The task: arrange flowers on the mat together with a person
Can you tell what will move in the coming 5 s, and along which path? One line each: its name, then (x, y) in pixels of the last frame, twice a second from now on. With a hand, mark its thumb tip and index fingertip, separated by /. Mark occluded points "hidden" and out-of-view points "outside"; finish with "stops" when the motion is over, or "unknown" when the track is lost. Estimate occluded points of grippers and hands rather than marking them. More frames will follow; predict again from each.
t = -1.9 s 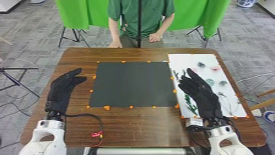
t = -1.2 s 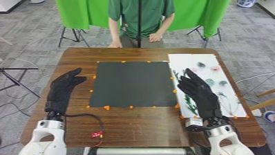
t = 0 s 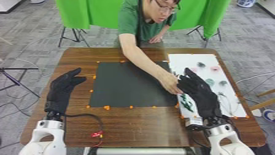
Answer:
green leafy sprig: (186, 102) (106, 90) (106, 92) (107, 93) stops
right robot hand: (177, 84)/(186, 69) (177, 84)/(186, 69) (177, 84)/(186, 69) (177, 84)/(186, 69) (177, 84)/(186, 69) (177, 84)/(186, 69) (177, 84)/(186, 69) (177, 84)/(184, 70) (216, 70)/(221, 60) (223, 96)/(235, 91) (224, 101)/(234, 96)
human hand on the left: (182, 91)/(177, 94) (115, 82)/(108, 84) (112, 85)/(105, 87) (110, 88)/(104, 90) (110, 92)/(104, 93) (114, 80)/(109, 82) (122, 45)/(120, 50) (126, 33)/(125, 38) stops

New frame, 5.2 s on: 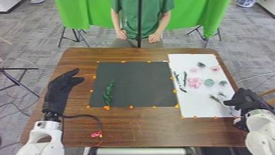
branching sprig with buds: (226, 103) (227, 103) (218, 87) (173, 74) (149, 82) (125, 89) (125, 93) (131, 85) (135, 82) (125, 95) (124, 94)
right robot hand: (224, 102)/(234, 98) (226, 102)/(231, 100) (218, 83)/(223, 82) (175, 73)/(180, 72) (151, 81)/(157, 79) (128, 88)/(133, 86) (128, 91)/(132, 89) (132, 85)/(137, 83) (137, 81)/(141, 80) (127, 93)/(131, 89) (125, 93)/(130, 89)

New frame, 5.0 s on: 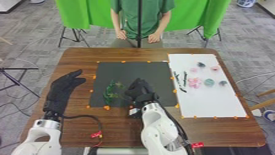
right robot hand: (125, 93)/(130, 89) (125, 92)/(131, 88) (128, 87)/(136, 83) (134, 100)/(139, 94) (134, 103)/(136, 98) (137, 98)/(139, 92) (155, 91)/(159, 83) (178, 88)/(188, 76) (197, 84)/(211, 71) stops
human hand on the left: (126, 33)/(125, 39) (126, 33)/(125, 39) (126, 33)/(125, 39) (126, 33)/(125, 38) (127, 33)/(126, 38) (127, 33)/(126, 38) (118, 33)/(117, 38) (105, 34)/(101, 38) (110, 43)/(106, 47) (176, 76)/(173, 81) (176, 82)/(173, 85)

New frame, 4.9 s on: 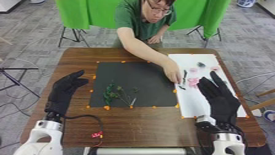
dark forked sprig: (180, 80) (159, 89) (152, 93) stops
large pink flower: (195, 83) (195, 83) (195, 83) (195, 83) (195, 83) (195, 83) (195, 83) (194, 83) (193, 83) (176, 66) (120, 66)
left robot hand: (88, 80)/(84, 71) (88, 80)/(84, 71) (88, 79)/(84, 70) (89, 79)/(84, 69) (88, 78)/(83, 69) (88, 78)/(83, 69) (87, 79)/(83, 69) (84, 78)/(80, 68) (80, 77)/(76, 67) (66, 79)/(61, 70) (68, 84)/(63, 75)
right robot hand: (198, 85)/(212, 72) (195, 84)/(207, 73) (193, 84)/(205, 73) (193, 84)/(205, 73) (197, 90)/(205, 74) (192, 77)/(195, 68) (193, 81)/(198, 71) (192, 83)/(196, 75) (190, 86)/(193, 79) (174, 69)/(176, 63) (121, 68)/(120, 60)
human hand on the left: (180, 81)/(177, 83) (158, 89)/(155, 93) (152, 91)/(149, 94) (121, 40)/(117, 43) (127, 33)/(127, 37) stops

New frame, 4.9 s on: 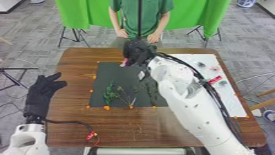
large pink flower: (125, 62) (100, 80) (98, 86) (100, 89) (103, 91) stops
round light blue flower: (209, 82) (209, 82) (209, 82) (209, 82) (209, 82) hidden hidden hidden hidden hidden (164, 65)
left robot hand: (67, 83)/(61, 74) (75, 86)/(70, 79) (77, 86)/(71, 77) (77, 87)/(70, 76) (74, 84)/(68, 74) (72, 81)/(66, 73) (70, 81)/(64, 73) (69, 80)/(63, 72) (67, 81)/(61, 73) (65, 83)/(59, 75) (65, 85)/(59, 78)
right robot hand: (126, 64)/(125, 57) (101, 81)/(98, 75) (99, 87)/(94, 81) (101, 88)/(96, 82) (102, 86)/(95, 81) (123, 84)/(119, 78) (156, 83)/(159, 74) (190, 81)/(199, 70) (203, 82)/(215, 70) (203, 83)/(215, 70) (201, 84)/(212, 72)
human hand on the left: (128, 33)/(127, 37) (128, 33)/(127, 37) (128, 33)/(127, 37) (128, 33)/(127, 37) (128, 33)/(127, 37) (123, 34)/(122, 38) (116, 37)/(114, 41) (109, 39)/(106, 43) (166, 62)/(167, 67) (207, 75)/(204, 82) (177, 64)/(173, 69)

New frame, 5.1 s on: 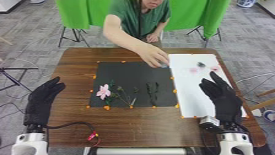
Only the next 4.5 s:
round light blue flower: (164, 65) (112, 71) (110, 76) stops
right robot hand: (200, 85)/(211, 73) (199, 84)/(209, 73) (198, 85)/(209, 74) (212, 83)/(219, 70) (231, 81)/(232, 67) (226, 84)/(229, 75) (221, 86)/(226, 80) (219, 85)/(221, 80) (206, 75)/(207, 70) (155, 73)/(154, 67)
human hand on the left: (168, 61)/(165, 66) (114, 68)/(109, 71) (116, 57)/(110, 62) (126, 30)/(125, 34) (127, 33)/(127, 38) stops

